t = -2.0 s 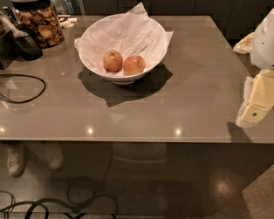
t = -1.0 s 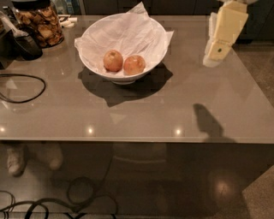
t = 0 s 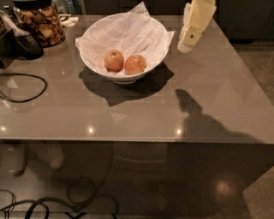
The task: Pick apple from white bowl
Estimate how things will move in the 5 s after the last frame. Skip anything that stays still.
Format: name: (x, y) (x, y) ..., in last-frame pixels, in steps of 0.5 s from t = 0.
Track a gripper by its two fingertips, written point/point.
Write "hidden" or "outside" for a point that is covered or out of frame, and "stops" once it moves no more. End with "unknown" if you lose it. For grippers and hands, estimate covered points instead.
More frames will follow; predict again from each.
yellow two-finger gripper: (183, 50)/(182, 0) (164, 44)/(165, 0) (158, 40)/(160, 0) (149, 44)/(151, 4) (143, 47)/(145, 9) (140, 50)/(142, 15) (136, 52)/(138, 21) (134, 54)/(135, 27) (132, 57)/(133, 31) (132, 60)/(132, 34) (132, 62)/(133, 37)

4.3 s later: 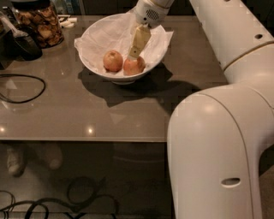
red-yellow apple: (134, 66) (134, 66) (134, 66) (134, 66) (134, 66) (134, 66) (134, 66) (133, 66) (133, 67) (132, 63) (132, 55)
yellow two-finger gripper: (131, 59)/(132, 32) (132, 61)/(133, 36) (133, 64)/(134, 39) (133, 66)/(134, 42) (131, 70)/(132, 47) (131, 73)/(132, 50) (131, 77)/(132, 54) (130, 75)/(133, 59) (130, 75)/(133, 60) (129, 71)/(132, 57) (128, 64)/(131, 48)

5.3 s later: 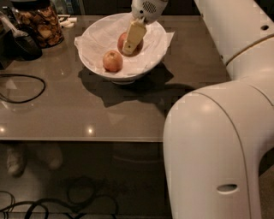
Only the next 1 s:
red-yellow apple: (130, 44) (127, 29) (125, 18)
yellow two-finger gripper: (126, 53)/(129, 37) (123, 38)/(126, 22) (122, 28)/(125, 11)

